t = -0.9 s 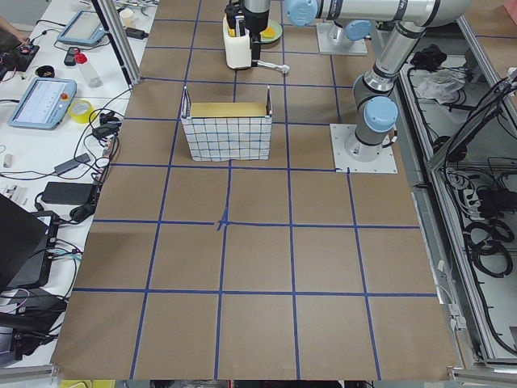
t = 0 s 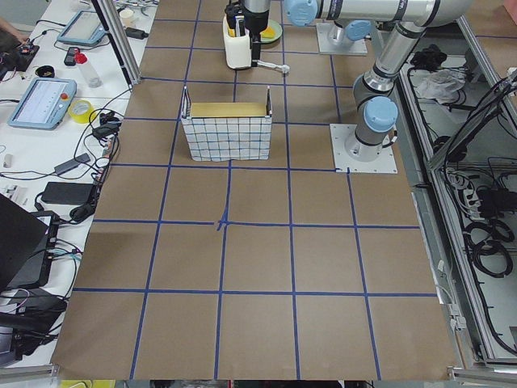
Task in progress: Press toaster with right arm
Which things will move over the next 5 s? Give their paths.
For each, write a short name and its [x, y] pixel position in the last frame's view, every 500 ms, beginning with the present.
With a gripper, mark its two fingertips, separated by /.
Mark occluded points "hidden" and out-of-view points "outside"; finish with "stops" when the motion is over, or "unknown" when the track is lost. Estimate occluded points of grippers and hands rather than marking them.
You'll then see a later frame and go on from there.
robot's right gripper: outside outside outside outside outside outside outside outside [233, 9]/[233, 9] [236, 14]/[236, 14] [236, 16]/[236, 16]

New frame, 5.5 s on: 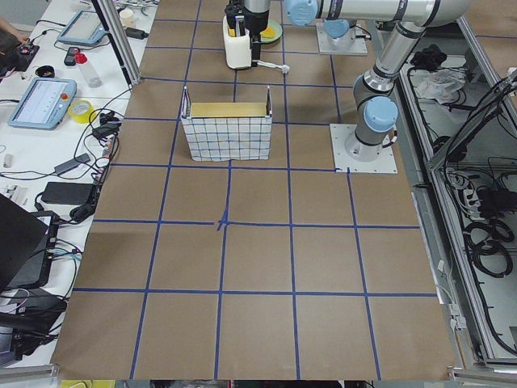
robot's right gripper: [236, 17]/[236, 17] [236, 18]/[236, 18] [235, 20]/[235, 20] [236, 23]/[236, 23] [236, 24]/[236, 24] [235, 21]/[235, 21] [234, 13]/[234, 13] [233, 1]/[233, 1] outside outside outside

